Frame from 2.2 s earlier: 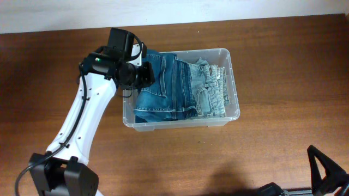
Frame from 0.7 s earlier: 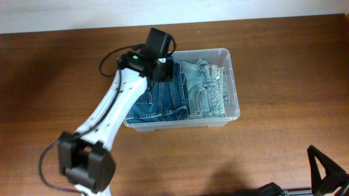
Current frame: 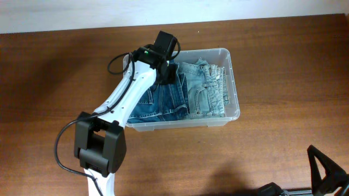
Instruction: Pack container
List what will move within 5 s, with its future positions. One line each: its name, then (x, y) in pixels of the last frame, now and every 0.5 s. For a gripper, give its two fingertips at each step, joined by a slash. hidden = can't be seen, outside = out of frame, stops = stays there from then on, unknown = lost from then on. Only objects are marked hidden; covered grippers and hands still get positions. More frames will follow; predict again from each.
robot's left gripper: (164, 78)/(164, 78) (157, 84)/(157, 84) (159, 106)/(159, 106) (168, 78)/(168, 78) (175, 79)/(175, 79) (177, 62)/(177, 62) (83, 51)/(105, 45) (53, 61)/(83, 49) stops
robot's right gripper: (310, 147)/outside (310, 147)/outside (310, 147)/outside (310, 147)/outside (310, 147)/outside (310, 147)/outside (310, 147)/outside (310, 147)/outside (310, 147)/outside (312, 151)/outside (306, 154)/(345, 160)

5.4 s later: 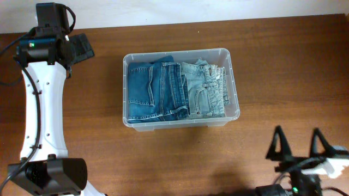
robot's left gripper: (53, 61)/(84, 49) (53, 61)/(84, 49) (53, 61)/(84, 49) (53, 61)/(84, 49) (53, 61)/(84, 49) (53, 61)/(84, 49) (53, 61)/(84, 49) (53, 61)/(84, 49) (61, 57)/(93, 46) (56, 57)/(93, 45) (62, 123)/(96, 112)
robot's right gripper: (279, 127)/(311, 130) (261, 109)/(290, 109) (254, 108)/(281, 108) (250, 110)/(277, 109) (243, 114)/(270, 114) (239, 118)/(267, 115) stops

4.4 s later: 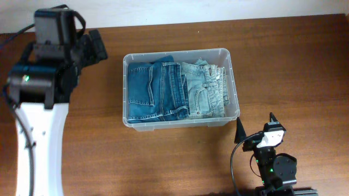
robot's left gripper: (59, 53)/(96, 42) (58, 109)/(93, 97) (74, 144)/(105, 134) (81, 128)/(109, 121) (77, 130)/(105, 122) (81, 130)/(109, 124) (86, 128)/(117, 127) stops

